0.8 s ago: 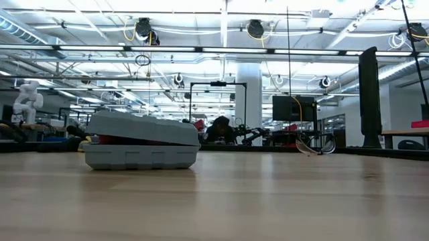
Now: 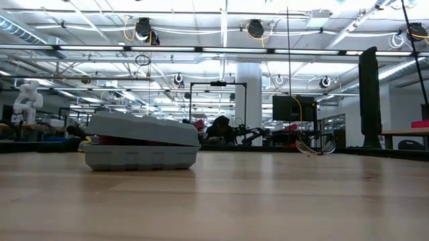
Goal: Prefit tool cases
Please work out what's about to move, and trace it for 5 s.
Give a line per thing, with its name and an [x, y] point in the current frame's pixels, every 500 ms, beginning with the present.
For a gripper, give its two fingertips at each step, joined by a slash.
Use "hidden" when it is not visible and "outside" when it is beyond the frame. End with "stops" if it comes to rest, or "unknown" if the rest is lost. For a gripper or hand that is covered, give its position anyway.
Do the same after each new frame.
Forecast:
robot's left gripper: outside outside [122, 48]/[122, 48] [119, 70]/[119, 70] stops
robot's right gripper: outside outside [342, 35]/[342, 35] [340, 59]/[340, 59] [335, 63]/[335, 63] stops

